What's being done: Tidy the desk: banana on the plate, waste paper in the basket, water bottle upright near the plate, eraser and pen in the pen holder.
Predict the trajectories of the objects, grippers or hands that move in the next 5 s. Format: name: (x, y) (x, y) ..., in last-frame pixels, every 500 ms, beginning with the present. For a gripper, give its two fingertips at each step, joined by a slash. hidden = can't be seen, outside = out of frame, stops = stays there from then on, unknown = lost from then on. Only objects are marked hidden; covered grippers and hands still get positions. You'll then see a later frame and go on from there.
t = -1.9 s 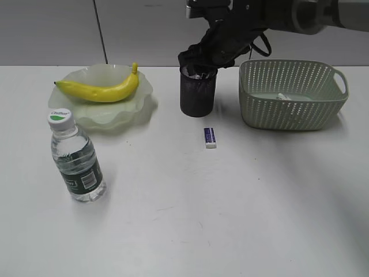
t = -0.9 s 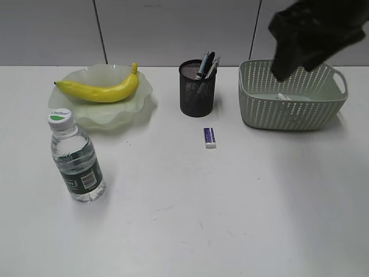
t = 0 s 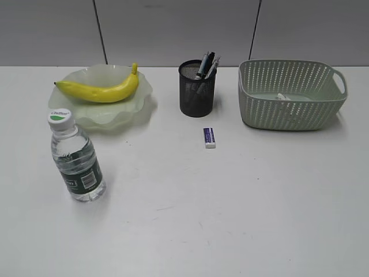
blue and white eraser: (210, 138) (210, 138) (210, 138) (210, 138) (210, 138) (210, 138) (208, 137) (210, 119) (206, 84) (193, 69) hidden
robot's left gripper: outside outside (94, 103)/(114, 109) (200, 102)/(219, 104) (204, 119)/(225, 120) (201, 128)/(221, 130) (202, 137)/(218, 139) (207, 126)/(215, 127) (198, 77)/(207, 77) (202, 55)/(209, 52) (197, 66)/(206, 63)

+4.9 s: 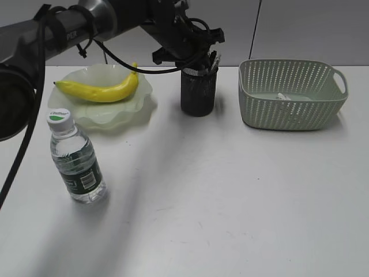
robot's left gripper: (200, 66)/(207, 63) (193, 66)/(206, 63) (153, 7)/(170, 7) outside outside outside stops

